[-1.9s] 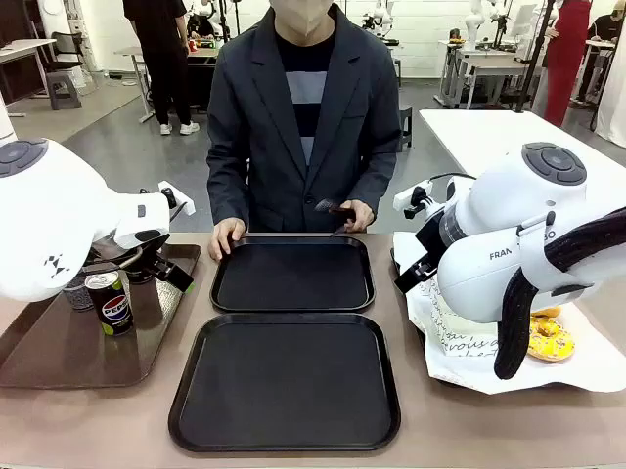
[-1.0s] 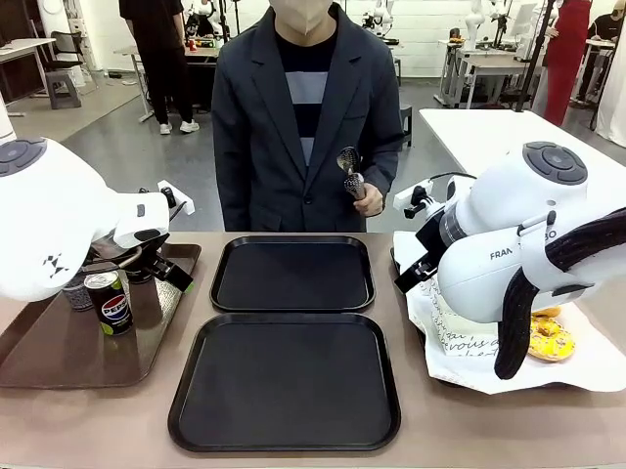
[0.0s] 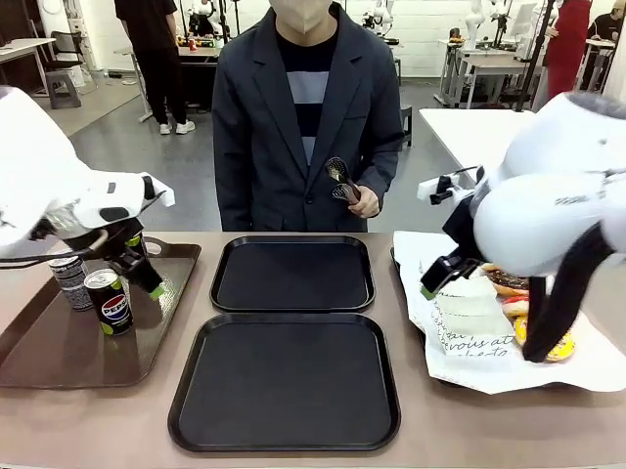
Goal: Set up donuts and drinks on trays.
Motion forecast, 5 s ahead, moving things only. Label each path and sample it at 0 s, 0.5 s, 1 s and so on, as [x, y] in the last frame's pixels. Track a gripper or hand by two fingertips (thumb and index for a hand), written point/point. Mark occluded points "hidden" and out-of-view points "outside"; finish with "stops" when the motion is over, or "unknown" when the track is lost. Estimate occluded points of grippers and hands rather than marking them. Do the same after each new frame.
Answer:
white-glazed sprinkle donut: hidden [503, 262] [503, 262] [503, 262] [503, 262] [503, 262] [503, 262] [503, 262] [503, 261] [502, 258] [498, 218]
metal tongs: [344, 184] [343, 182] [343, 183] [342, 185] [342, 187] [341, 189] [366, 191] [452, 196] [514, 215] [554, 219] [520, 204]
hand on the right: [352, 189]/[350, 207] [352, 187]/[349, 206] [351, 187]/[348, 205] [350, 189]/[348, 207] [349, 190]/[347, 209] [350, 191]/[347, 210] [375, 190]/[375, 209] [458, 187]/[466, 204] [520, 206]/[520, 227] [561, 209]/[557, 233] [521, 195]/[528, 212]
robot's left gripper: [154, 297]/[124, 274] [113, 312]/[83, 287] [117, 285]/[87, 276] [19, 214]/[18, 249] outside outside outside outside outside outside outside
robot's right gripper: [466, 280]/[431, 298] [519, 292]/[480, 312] [522, 297]/[486, 298] [616, 314]/[606, 274] outside outside outside stops

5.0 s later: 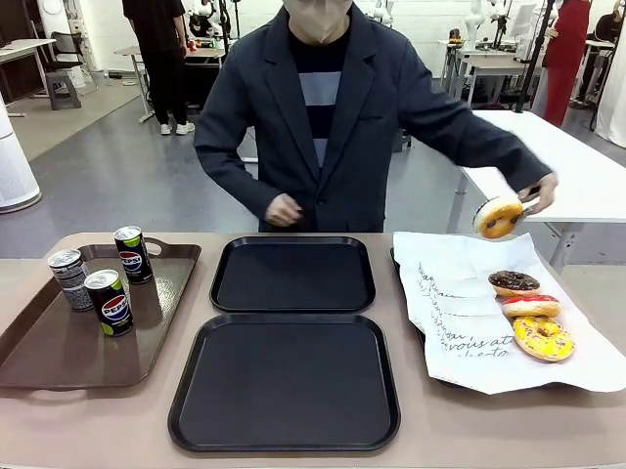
white-glazed sprinkle donut: [498, 218] [473, 197] [406, 185] [322, 201] [299, 222] [313, 245] [337, 278] stops
white paper box with script: [456, 283] [456, 283] [357, 246] [301, 230] [299, 236] [317, 256] [340, 287] stops
metal tongs: [520, 204] [469, 204] [419, 197] [363, 204] [354, 205] [376, 182] [379, 180] [368, 180] [349, 182] [366, 188] [458, 215]
hand on the left: [300, 209]/[297, 217] [421, 260]/[424, 282] [332, 228]/[334, 245] [282, 212]/[281, 228] [280, 216]/[278, 231] [293, 240]/[294, 256] [303, 261]/[303, 279] [259, 212]/[253, 221] outside outside outside
hand on the right: [521, 195]/[528, 212] [462, 207]/[464, 221] [426, 198]/[427, 214] [377, 200]/[372, 215] [366, 200]/[359, 213] [381, 192]/[377, 207] [379, 192]/[375, 205] [364, 192]/[360, 207] [348, 187]/[342, 207] [367, 188]/[367, 210] [442, 200]/[458, 212]
robot's left gripper: outside [51, 218]/[10, 240] [102, 270]/[51, 268] [118, 277]/[67, 272] [117, 276]/[66, 271] [121, 284]/[71, 280] [124, 293]/[74, 292] [127, 295]/[77, 295] [129, 298]/[83, 298] [129, 300]/[95, 302] [127, 301]/[96, 302]

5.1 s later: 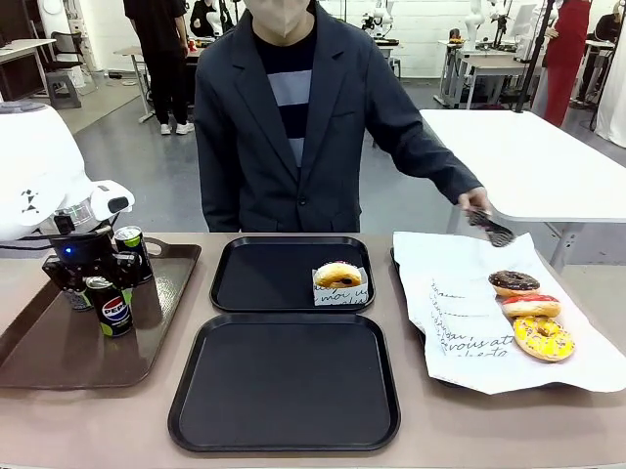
chocolate donut: [514, 283] [514, 283] [514, 285] [509, 274] [493, 232] [476, 204] [453, 178] [338, 164] [311, 181] [302, 227] [321, 314]
white paper box with script: [463, 298] [463, 298] [463, 298] [463, 298] [463, 298] [463, 298] [409, 221] [288, 207] [294, 205] [306, 238] [325, 323]
black Pepsi can: [110, 304] [88, 262] [78, 254] [100, 254] [180, 253] [217, 270] [99, 271] [101, 273] [149, 271] [168, 273] [144, 282]
metal tongs: [485, 223] [522, 242] [526, 249] [517, 239] [496, 213] [475, 200] [454, 180] [372, 169] [355, 171] [354, 171] [378, 169]
hand on the left: outside outside outside outside [321, 214]/[320, 224] [431, 274]/[439, 282] [383, 202]/[387, 223] [269, 191]/[268, 210] [273, 191]/[273, 205] [282, 222]/[281, 236] [299, 302]/[295, 324]
hand on the right: [464, 203]/[483, 212] [504, 228]/[526, 235] [513, 237]/[537, 243] [507, 229]/[527, 234] [484, 210]/[503, 211] [461, 193]/[480, 195] [445, 174]/[460, 180] [383, 166]/[383, 182] [370, 170]/[368, 183] [366, 172]/[365, 184] [378, 171]/[381, 185]
robot's left gripper: [126, 301]/[96, 302] [110, 260]/[76, 257] [97, 250]/[61, 246] [112, 253]/[78, 249] [218, 250]/[189, 246] [234, 269]/[206, 265] [119, 266]/[87, 264] [120, 270]/[88, 267] [139, 268]/[108, 266] [224, 271]/[197, 269] [190, 285]/[161, 281]

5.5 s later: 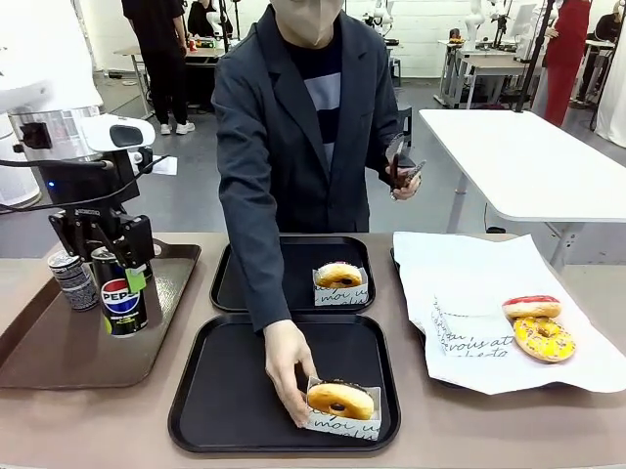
red-glazed donut: [531, 307] [531, 307] [531, 307] [531, 307] [531, 307] [531, 307] [531, 307] [530, 304] [518, 288] [493, 253] [468, 217]
black Pepsi can: [120, 291] [157, 283] [211, 272] [246, 267] [256, 271] stops
metal tongs: [402, 167] [389, 165] [371, 162] [367, 163] [381, 169] [447, 192] [538, 232] [574, 256] [554, 257] [510, 238] [465, 219]
hand on the left: [316, 381]/[308, 412] outside outside outside outside outside outside outside outside outside [273, 202]/[273, 215]
hand on the right: [389, 170]/[397, 187] [377, 167]/[383, 186] [362, 164]/[365, 186] [358, 162]/[361, 187] [371, 161]/[380, 190] [435, 176]/[456, 202] [537, 208]/[558, 232] [577, 231]/[595, 255] [557, 236]/[572, 259] [511, 225]/[521, 243] [464, 214]/[470, 227]
robot's left gripper: [136, 290]/[107, 284] [148, 284]/[119, 277] [215, 264]/[186, 259] [267, 265]/[241, 262] [275, 272]/[249, 268] [276, 272]/[247, 268] [280, 258]/[240, 251] [273, 248]/[228, 241] [273, 249]/[228, 243] [263, 240]/[218, 235] [156, 189]/[106, 192]

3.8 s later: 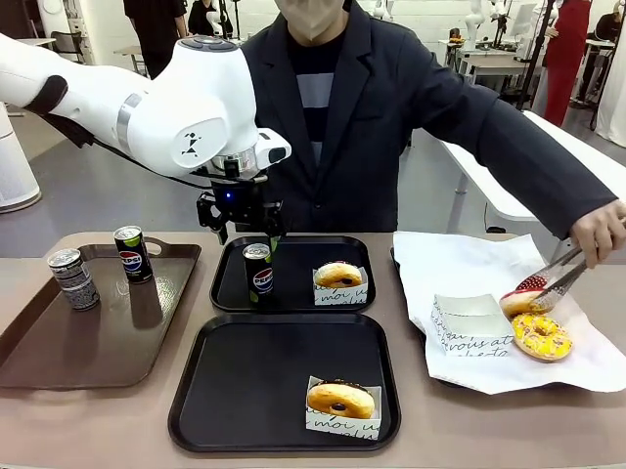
red-glazed donut: [528, 302] [503, 267] [478, 231] [457, 200] [454, 188] [455, 182] [433, 169] [357, 168] [292, 189] [291, 197] [290, 189]
white paper box with script: [468, 316] [468, 316] [468, 316] [468, 316] [468, 316] [461, 289] [375, 227] [305, 203] [290, 210] [292, 209] [293, 202]
metal tongs: [572, 265] [528, 246] [483, 226] [445, 210] [438, 205] [437, 201] [424, 193] [380, 185] [345, 188] [347, 188] [360, 186]
hand on the left: outside outside outside [301, 207]/[301, 220] [419, 247]/[423, 260] [432, 267]/[435, 286] [353, 214]/[352, 233] [285, 190]/[283, 202] [271, 192]/[270, 203] [272, 191]/[272, 202] [269, 186]/[271, 197]
hand on the right: [576, 240]/[592, 266] [529, 229]/[541, 250] [482, 218]/[490, 234] [442, 207]/[448, 219] [430, 200]/[438, 214] [430, 197]/[437, 211] [418, 192]/[423, 207] [384, 184]/[384, 197] [357, 181]/[351, 193] [356, 184]/[352, 195] [360, 184]/[360, 200]
robot's left gripper: [273, 249]/[228, 243] [273, 249]/[228, 243] [203, 201]/[155, 202] [116, 190]/[65, 194] [73, 215]/[22, 218] [74, 215]/[24, 218] [75, 218]/[24, 220] [72, 235]/[22, 237] [83, 253]/[35, 255] [90, 261]/[42, 262] [95, 270]/[49, 272]

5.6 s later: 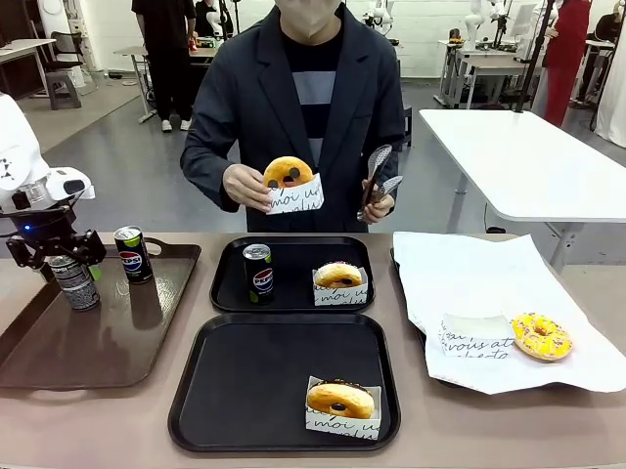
red-glazed donut: [288, 179] [324, 276] [347, 342] stops
yellow sprinkle donut: [542, 336] [542, 336] [542, 336] [542, 336] [542, 336] [542, 336] [542, 336] [542, 336] [542, 337] [541, 332] [535, 308]
white paper box with script: [295, 194] [331, 288] [350, 353] stops
soda can with white fine print: [74, 279] [75, 279] [62, 272] [18, 250] [15, 251] [15, 253] [77, 272] [142, 326] [190, 340] [227, 343] [240, 336]
metal tongs: [377, 184] [384, 188] [385, 185] [376, 183] [364, 182] [359, 182] [376, 193] [464, 234] [510, 278] [517, 289] [510, 278]
hand on the left: [266, 180]/[270, 191] [299, 267]/[304, 294] [312, 313]/[315, 342] [275, 266]/[269, 284] outside outside outside outside outside outside outside
hand on the right: [366, 185]/[370, 205] [372, 186]/[375, 206] [372, 184]/[376, 203] [364, 183]/[369, 204] [353, 182]/[357, 204] [347, 182]/[352, 203] [367, 186]/[364, 208] [438, 215]/[460, 226] [476, 250]/[502, 258] [484, 262]/[509, 273] [479, 255]/[501, 265]
robot's left gripper: [87, 280]/[63, 281] [85, 278]/[69, 279] [83, 270]/[53, 271] [30, 243]/outside [31, 247]/outside [33, 248]/outside [98, 270]/[68, 266] [162, 329]/[136, 317] [211, 343]/[187, 329] [247, 346]/[224, 332] [257, 341]/[233, 327]

